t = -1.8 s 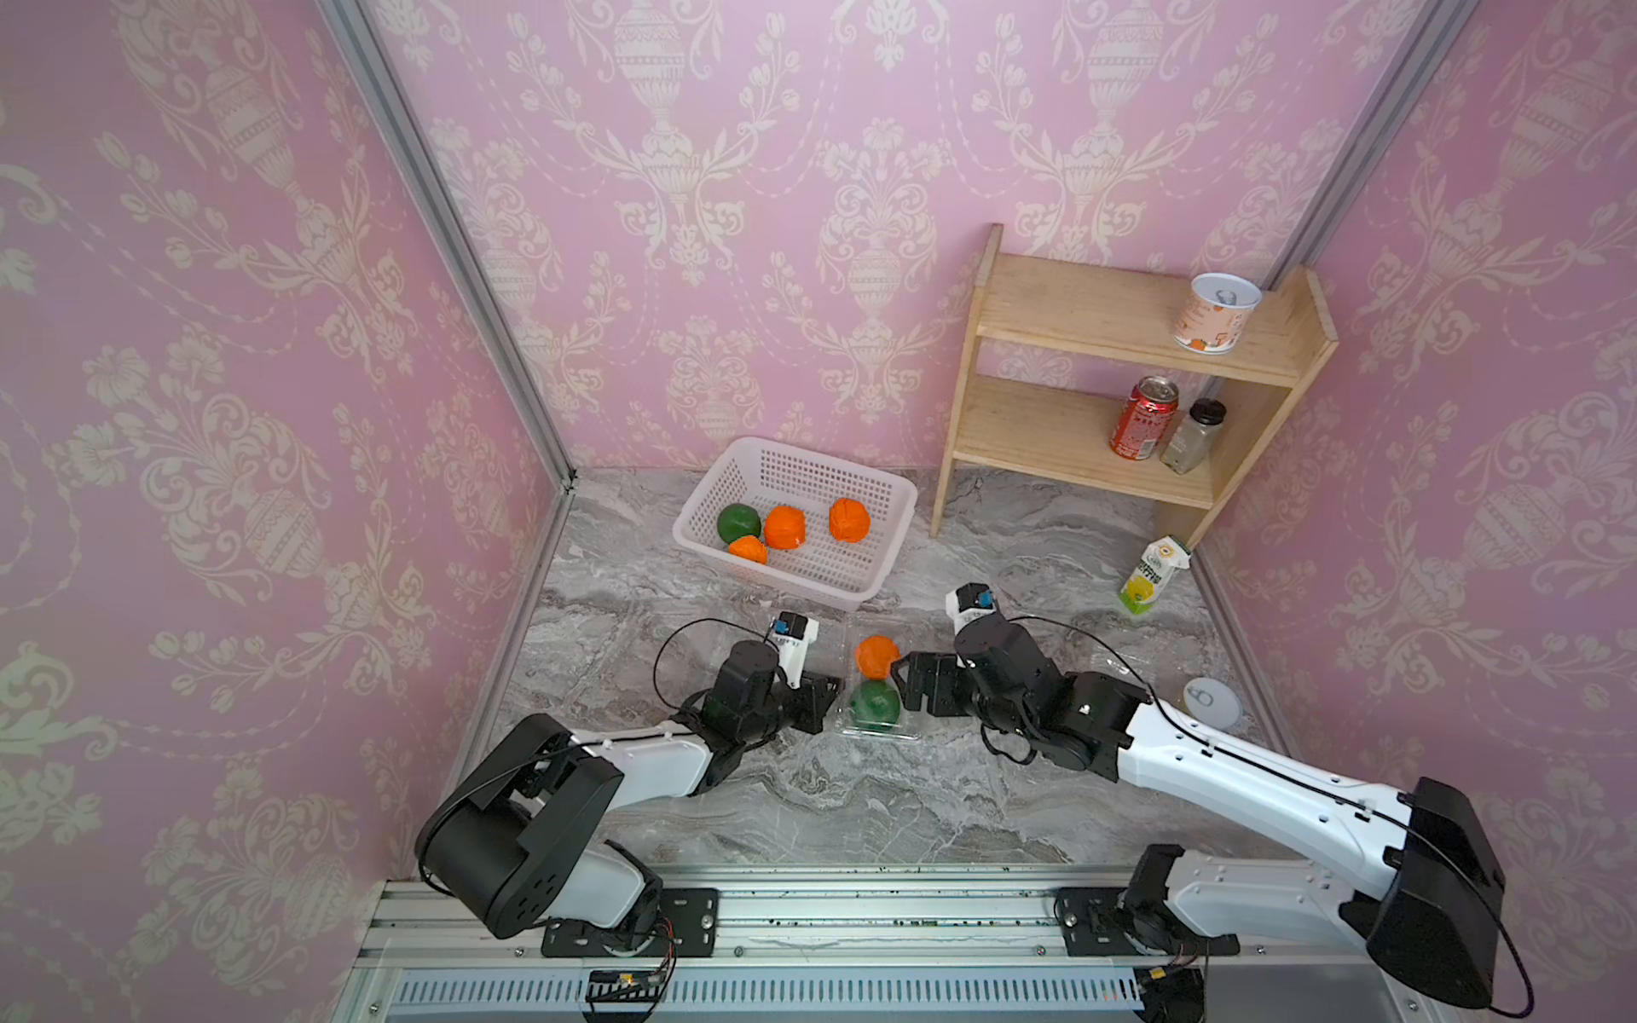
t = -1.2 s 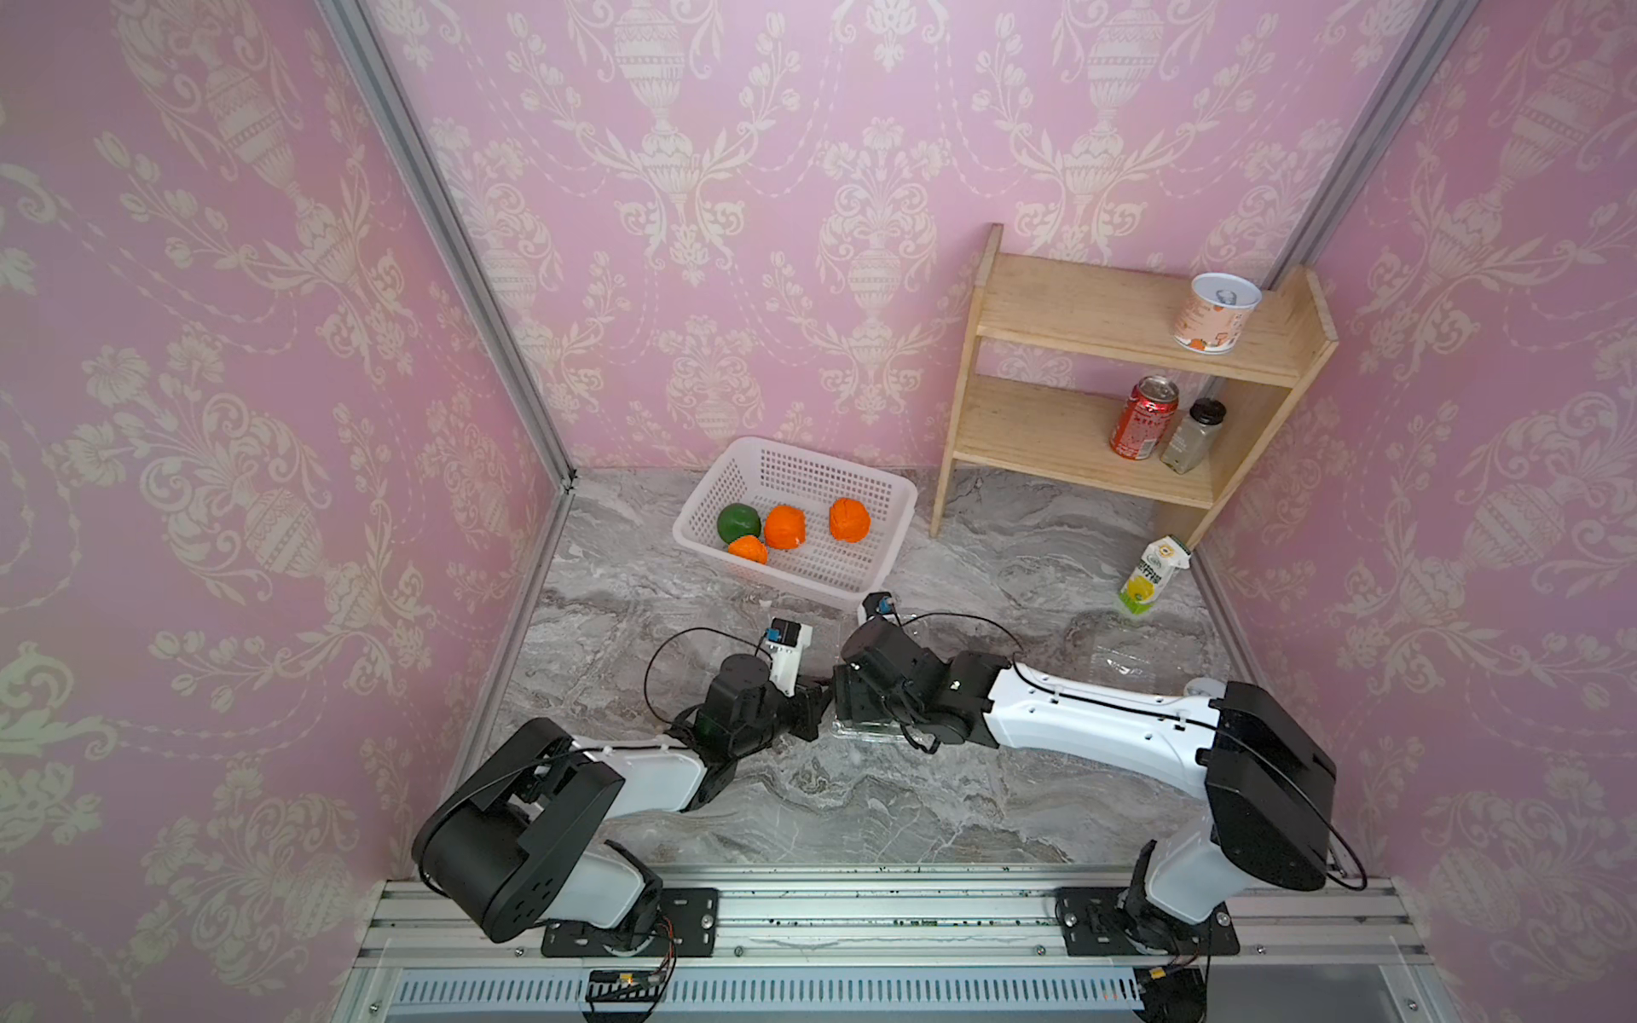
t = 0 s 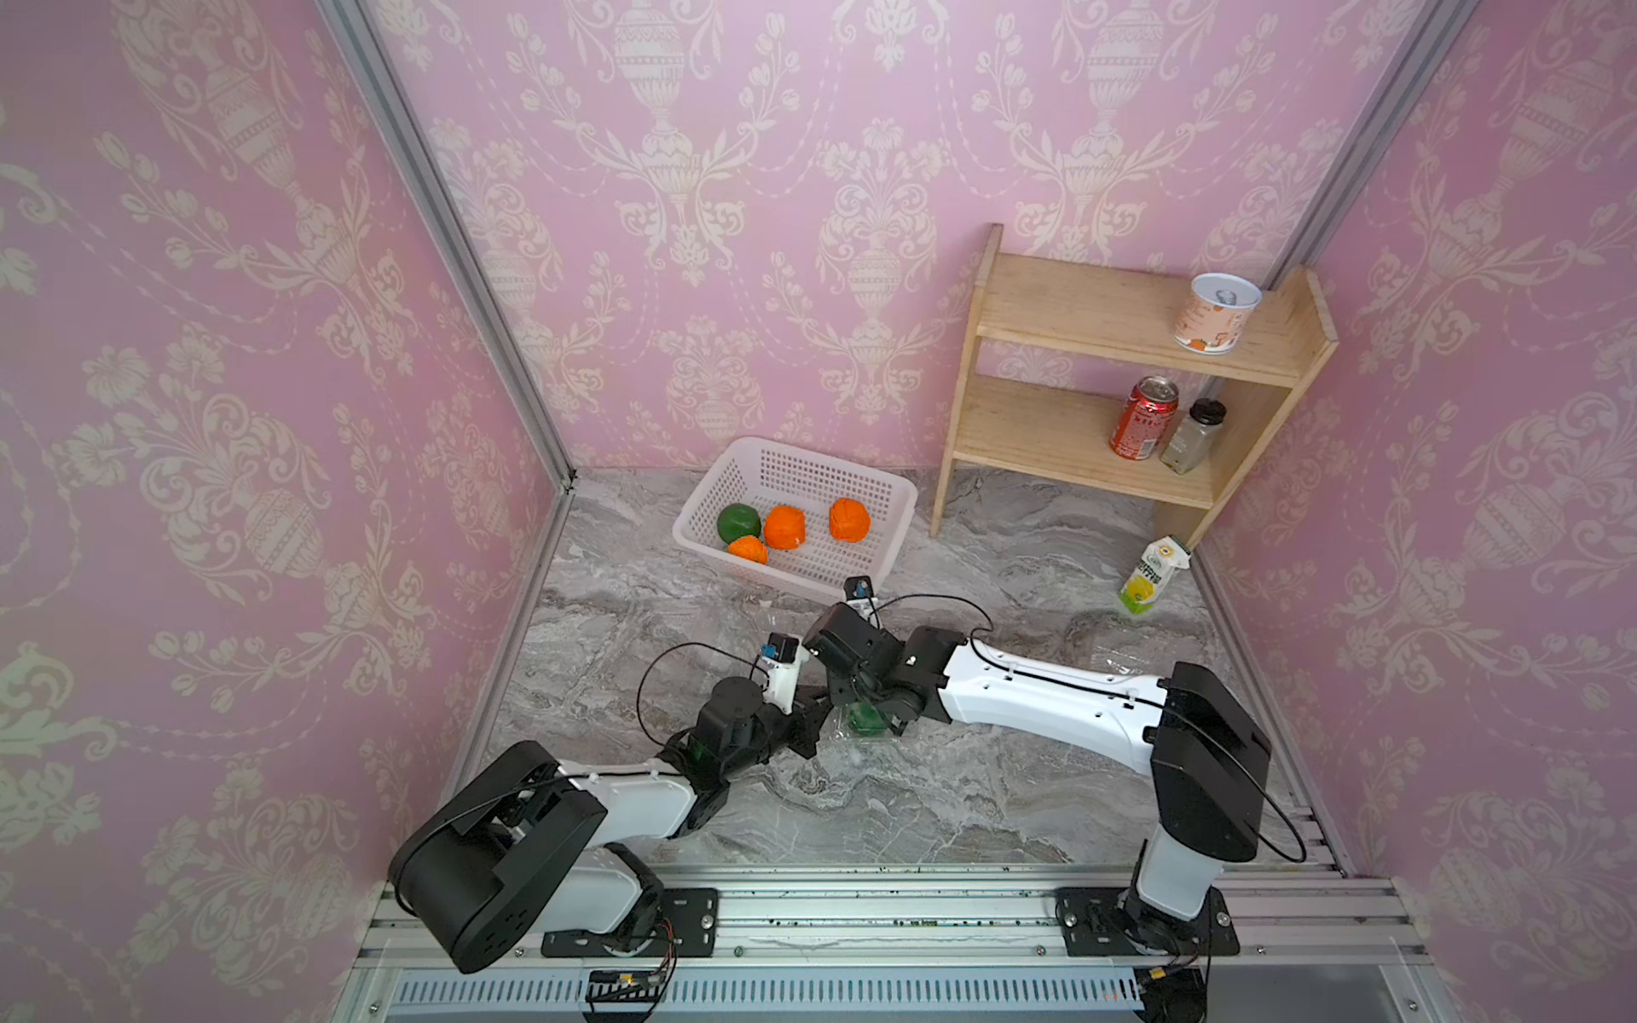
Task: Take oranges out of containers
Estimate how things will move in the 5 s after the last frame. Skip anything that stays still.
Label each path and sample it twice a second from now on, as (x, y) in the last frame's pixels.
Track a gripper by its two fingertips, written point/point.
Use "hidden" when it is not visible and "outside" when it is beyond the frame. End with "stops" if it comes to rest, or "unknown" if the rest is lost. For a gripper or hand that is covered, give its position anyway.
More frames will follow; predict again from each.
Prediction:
clear plastic clamshell container: (867, 691) (870, 696) (877, 698) (886, 694) (892, 693) (891, 693) (889, 693) (881, 679) (881, 672) (896, 671) (902, 678)
robot's left gripper: (840, 692)/(841, 693) (837, 699)/(838, 700) (832, 698)/(834, 699) (839, 684)/(840, 685) (844, 677)/(845, 677) (841, 677)/(843, 677) (843, 675)/(844, 675) (832, 674)/(834, 674) (830, 674)/(831, 675) (813, 676)/(825, 678) (789, 668)/(834, 679)
robot's right gripper: (838, 663)/(870, 658) (839, 668)/(848, 666) (847, 669)/(848, 669) (870, 666)/(871, 666) (876, 668)/(876, 668) (869, 671)/(870, 671) (866, 671)/(867, 671) (866, 647)/(867, 647) (925, 640)/(926, 640) (987, 656)/(1037, 668) (964, 658)/(1022, 667)

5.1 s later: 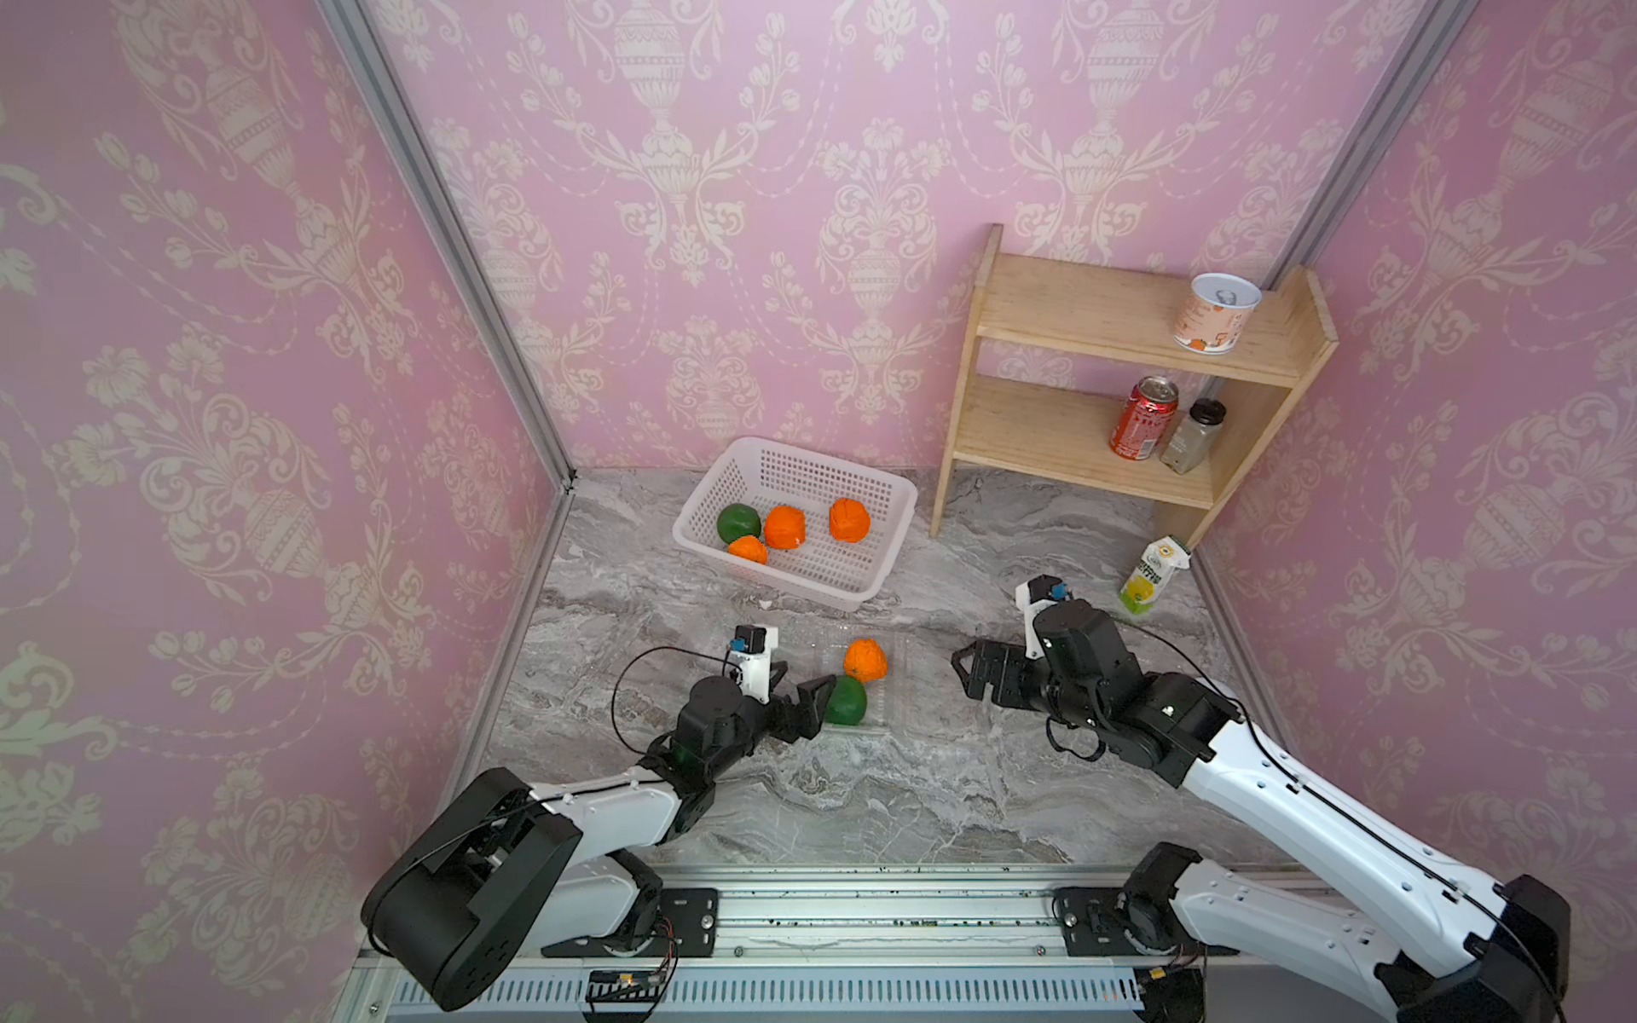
orange: (864, 660) (864, 660) (864, 660) hidden hidden hidden (836, 558) (848, 557) stops
robot's left gripper: (788, 666)/(834, 680) (792, 655)/(840, 679) (790, 653)/(839, 679) (790, 656)/(839, 681) (789, 657)/(838, 682) (779, 654)/(831, 677) (777, 656)/(829, 678) (777, 655)/(829, 678) (773, 650)/(826, 675) (767, 649)/(822, 674) (755, 649)/(812, 673)
robot's right gripper: (954, 658)/(1011, 666) (867, 639)/(914, 641) (841, 653)/(883, 651) (843, 657)/(880, 653) (845, 643)/(871, 641) (845, 532)/(871, 536) (823, 525)/(869, 530) (825, 578)/(878, 576) (858, 658)/(913, 651) (862, 680)/(918, 673) (853, 712)/(901, 702)

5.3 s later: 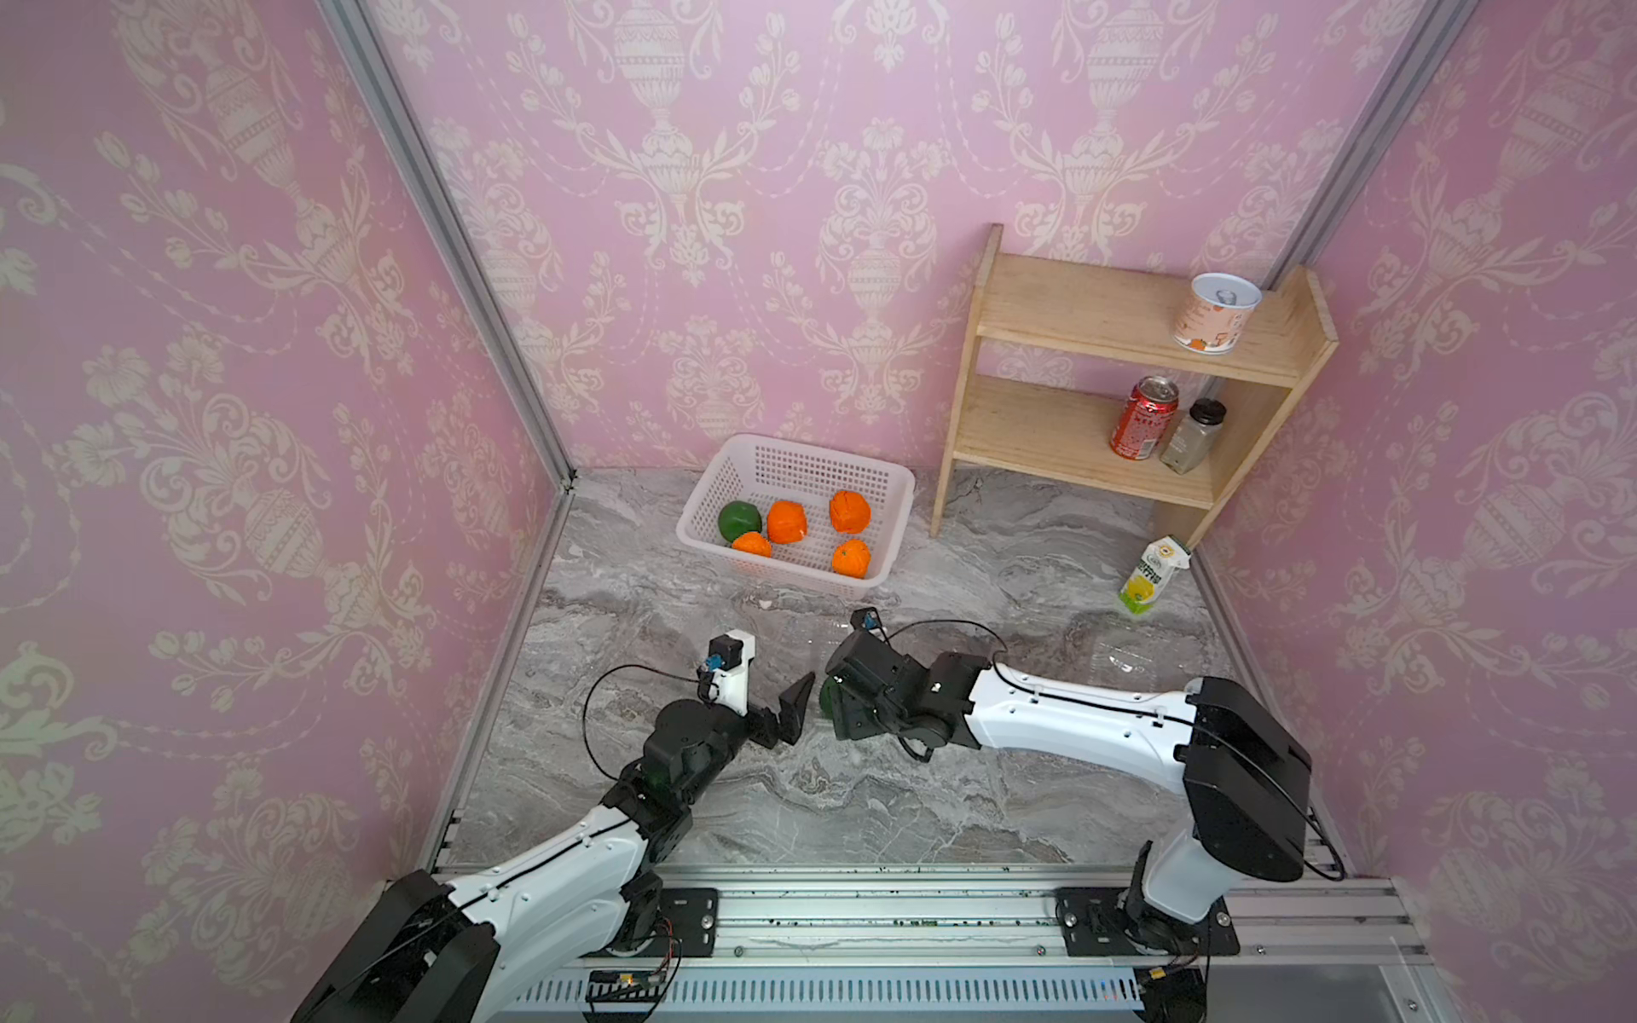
green citrus fruit: (842, 696) (842, 696) (846, 698) (845, 689) (849, 668) (841, 561) (807, 550) stops
robot's right gripper: (835, 705)/(886, 692) (817, 701)/(868, 688) (824, 689)/(871, 680) (821, 683)/(859, 677) (832, 659)/(869, 655) (831, 513)/(867, 517) (819, 545)/(868, 547) (903, 596)/(959, 595) (1069, 640)/(1138, 655) (1086, 636)/(1151, 656) (1064, 593)/(1120, 605)

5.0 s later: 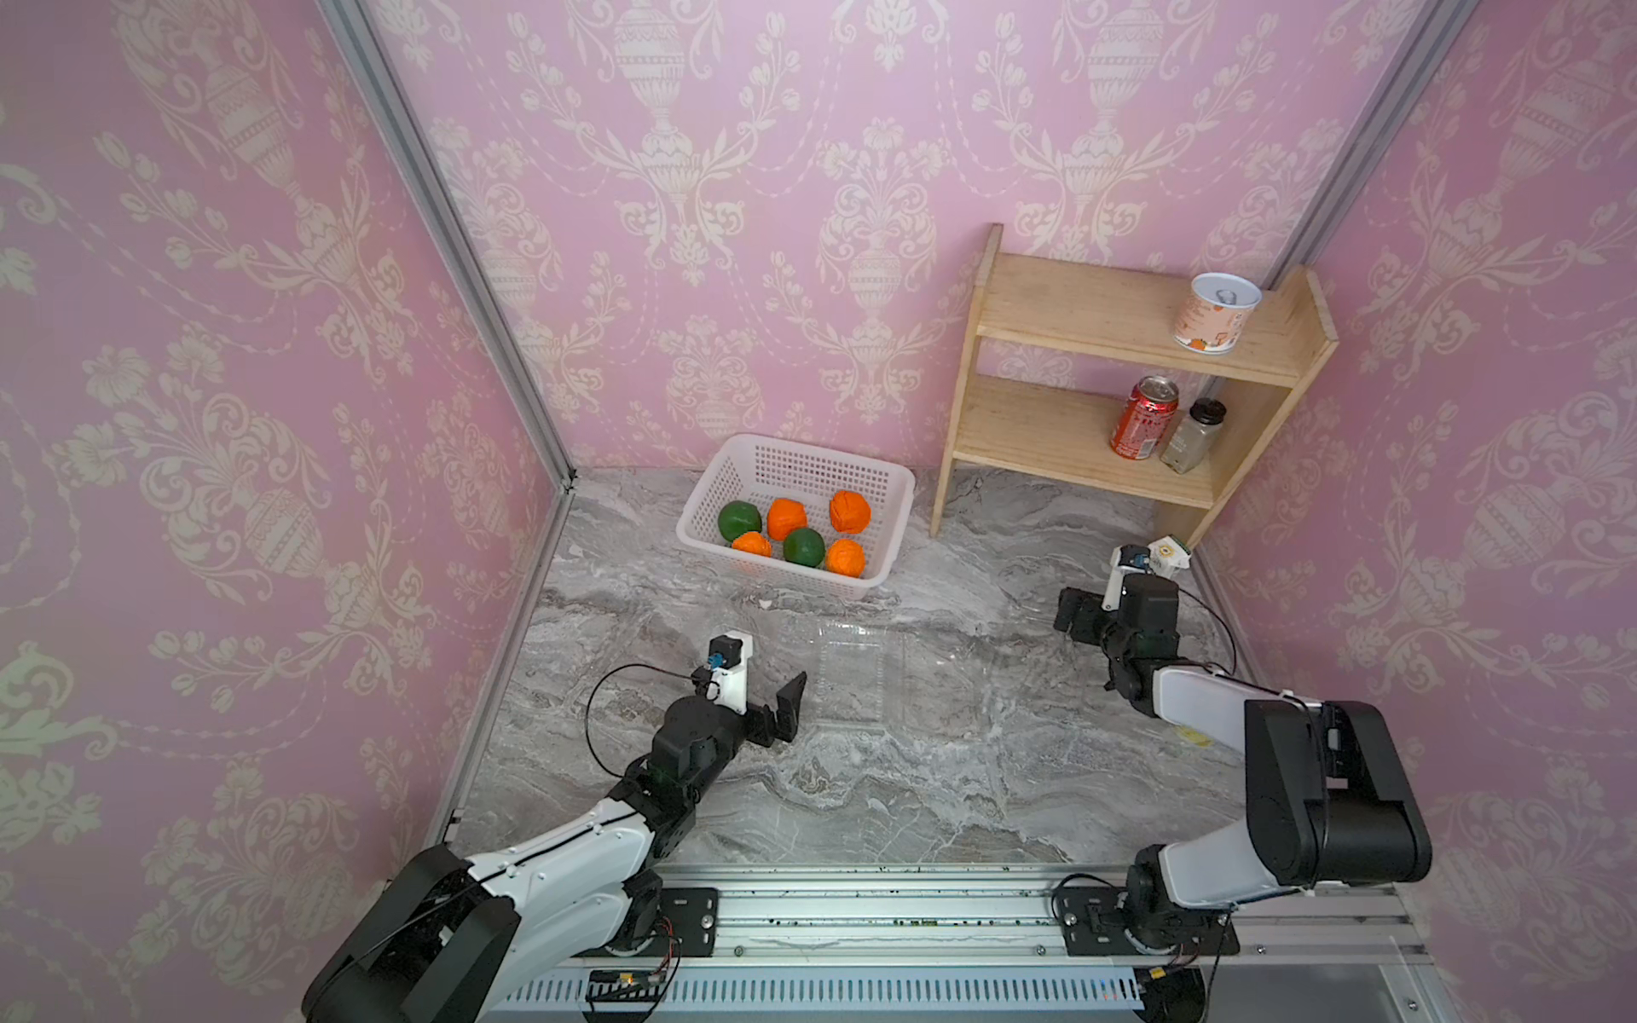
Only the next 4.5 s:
robot's left gripper: (746, 658)/(804, 676) (745, 658)/(804, 676) (744, 656)/(803, 674) (703, 628)/(771, 637) (681, 619)/(746, 633) (658, 616)/(721, 624) (624, 621)/(687, 618) stops

